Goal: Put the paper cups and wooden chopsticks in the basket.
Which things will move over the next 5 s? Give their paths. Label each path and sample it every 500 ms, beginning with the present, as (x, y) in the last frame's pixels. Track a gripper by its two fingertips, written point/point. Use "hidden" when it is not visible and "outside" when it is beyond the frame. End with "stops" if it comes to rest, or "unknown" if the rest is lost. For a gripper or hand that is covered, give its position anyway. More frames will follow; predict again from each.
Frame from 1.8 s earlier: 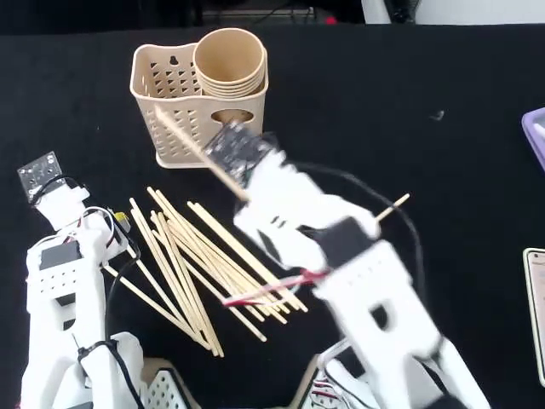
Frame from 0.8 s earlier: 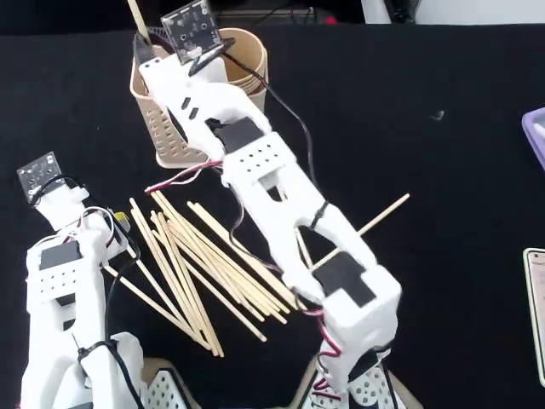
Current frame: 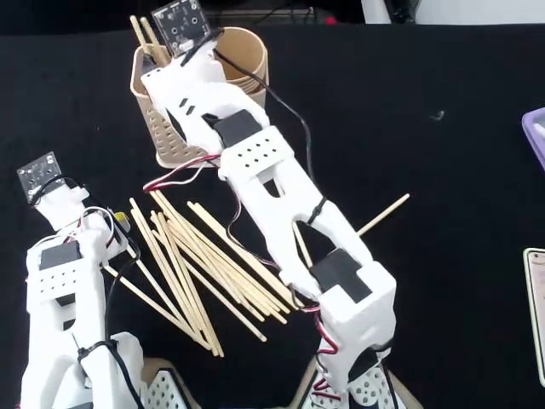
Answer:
wooden chopstick: (352, 239) (352, 239) (352, 239) (352, 238) (357, 236) (361, 234) (361, 234) (319, 223) (312, 214) (308, 215) (303, 217)
right gripper: (146, 55)/(173, 47) (223, 111)/(249, 99) (277, 212)/(299, 200) (296, 262)/(316, 251) (303, 263)/(323, 253) (316, 251)/(340, 245) (326, 238)/(353, 234) (315, 224)/(327, 222) (308, 216)/(321, 213) (297, 224)/(316, 218) (287, 231)/(312, 223)

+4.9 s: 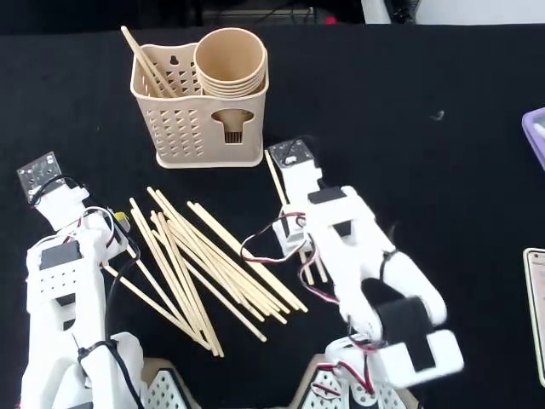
wooden chopstick: (304, 216) (299, 218) (295, 220) (290, 220) (277, 192) (254, 122) (230, 52) (203, 50) (175, 66) (172, 75) (186, 81)
wooden chopstick: (289, 217) (287, 218) (286, 219) (283, 219) (272, 192) (247, 122) (223, 52) (196, 50) (168, 66) (171, 74) (194, 79)
right gripper: (288, 231)/(313, 222) (285, 233)/(309, 224) (282, 236)/(306, 226) (281, 230)/(298, 224) (269, 203)/(283, 197) (242, 145)/(260, 135) (215, 87)/(237, 73) (187, 71)/(211, 58) (158, 67)/(184, 55) (179, 122)/(204, 110) (232, 218)/(255, 205)

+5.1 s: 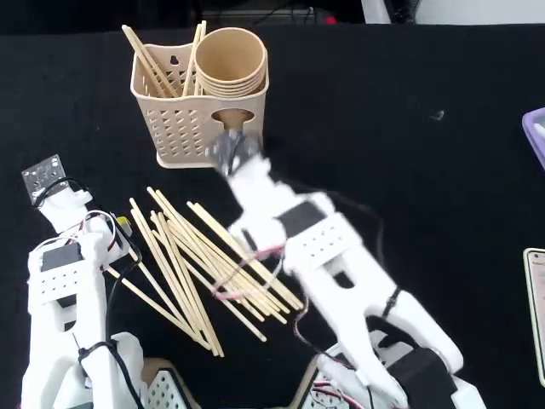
wooden chopstick: (250, 256) (249, 256) (249, 256) (250, 257) (251, 257) (244, 217) (220, 140) (187, 94) (154, 48) (151, 49) (157, 63)
wooden chopstick: (244, 256) (244, 256) (244, 256) (244, 256) (245, 257) (237, 217) (214, 140) (182, 94) (149, 48) (147, 49) (152, 63)
left gripper: (111, 231)/(124, 220) (111, 231)/(124, 220) (111, 231)/(124, 220) (111, 231)/(124, 220) (111, 231)/(124, 220) (111, 231)/(124, 220) (111, 231)/(124, 220) (111, 231)/(124, 220) (111, 231)/(124, 220) (119, 239)/(140, 229) (129, 248)/(159, 241)
right gripper: (243, 237)/(265, 224) (238, 243)/(260, 230) (234, 250)/(254, 236) (233, 252)/(251, 238) (235, 248)/(247, 238) (229, 215)/(240, 207) (209, 147)/(223, 139) (174, 96)/(190, 88) (138, 44)/(157, 37) (178, 88)/(198, 82) (237, 155)/(258, 149)

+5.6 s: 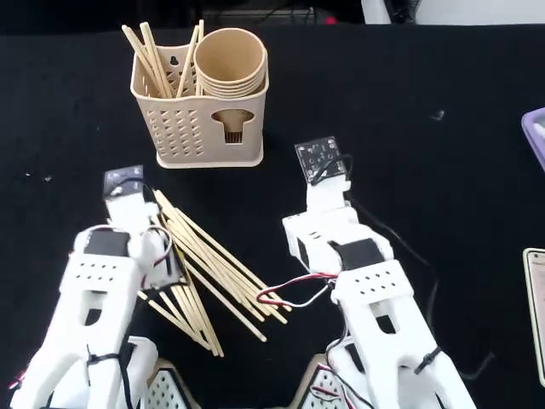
wooden chopstick: (153, 304) (153, 300) (153, 296) (154, 291) (150, 283) (147, 277) (143, 274) (118, 234) (84, 170) (49, 107) (87, 68)
wooden chopstick: (164, 265) (164, 264) (163, 263) (161, 262) (155, 269) (153, 269) (150, 261) (148, 257) stops
wooden chopstick: (169, 276) (169, 276) (169, 276) (164, 276) (156, 275) (152, 272) (142, 270) (117, 233) (84, 171) (52, 108) (89, 69)
wooden chopstick: (204, 249) (204, 249) (204, 249) (204, 249) (204, 249) (204, 249) (204, 249) (213, 247) (227, 243) (241, 240) (244, 239)
left gripper: (141, 260)/(181, 255) (139, 269)/(179, 261) (137, 278)/(178, 267) (136, 276)/(175, 266) (135, 269)/(166, 260) (137, 263)/(160, 257) (136, 261)/(154, 258) (111, 220)/(125, 217) (71, 153)/(85, 147) (32, 85)/(44, 78) (72, 43)/(85, 38)

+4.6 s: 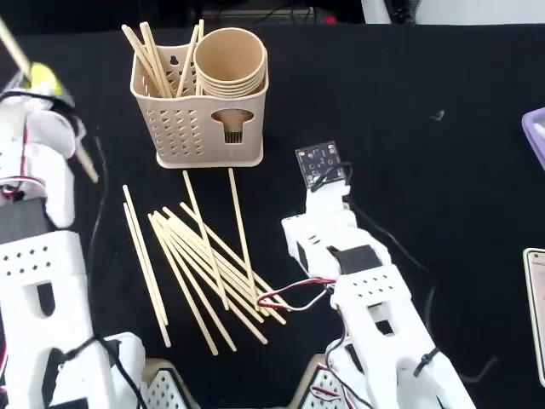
wooden chopstick: (163, 79) (163, 79) (163, 79) (165, 79) (167, 78) (175, 78) stops
wooden chopstick: (43, 94) (98, 62) (153, 30) (167, 58) (181, 85) (192, 111) stops
wooden chopstick: (45, 95) (100, 63) (156, 30) (169, 57) (183, 84) (186, 89) stops
wooden chopstick: (206, 240) (206, 240) (206, 240) (206, 240) (206, 240) (206, 240) (206, 240) (206, 240) (213, 243) (247, 246) (265, 223)
wooden chopstick: (244, 239) (244, 239) (244, 239) (244, 239) (244, 239) (244, 239) (244, 239) (244, 239) (246, 243) (262, 253) (279, 234)
wooden chopstick: (236, 256) (236, 256) (236, 256) (236, 256) (236, 256) (236, 256) (236, 256) (236, 256) (239, 258) (260, 258) (283, 240)
left gripper: (24, 72)/(36, 64) (83, 36)/(97, 32) (143, 0)/(158, 0) (141, 3)/(159, 3) (140, 7)/(159, 5) (84, 9)/(107, 5) (83, 196)/(104, 189) (76, 209)/(94, 201) (75, 212)/(92, 203) stops
right gripper: (307, 238)/(328, 233) (307, 239)/(327, 233) (307, 240)/(327, 234) (307, 240)/(327, 234) (307, 240)/(327, 234) (307, 240)/(327, 234) (261, 266)/(284, 252) (230, 270)/(256, 252) (226, 267)/(249, 251) (255, 261)/(266, 251) (286, 242)/(297, 233)

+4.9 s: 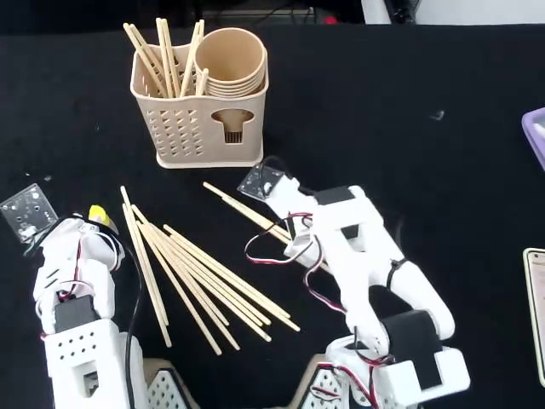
wooden chopstick: (266, 222) (264, 225) (261, 227) (240, 188) (172, 98) (134, 32) (137, 32) (146, 61) (155, 90) (157, 95) (157, 95)
wooden chopstick: (279, 233) (278, 236) (276, 238) (259, 206) (187, 111) (141, 37) (143, 36) (150, 61) (158, 87) (159, 92) (159, 92)
wooden chopstick: (284, 239) (282, 242) (281, 245) (264, 216) (191, 122) (143, 46) (147, 44) (162, 73) (176, 101) (179, 107) (179, 107)
right gripper: (288, 243)/(299, 233) (280, 241)/(291, 231) (272, 239)/(283, 229) (257, 215)/(268, 205) (183, 128)/(198, 116) (129, 39)/(145, 29) (140, 49)/(156, 39) (169, 110)/(189, 97) (199, 171)/(221, 156) (215, 263)/(235, 245) (212, 275)/(229, 257)

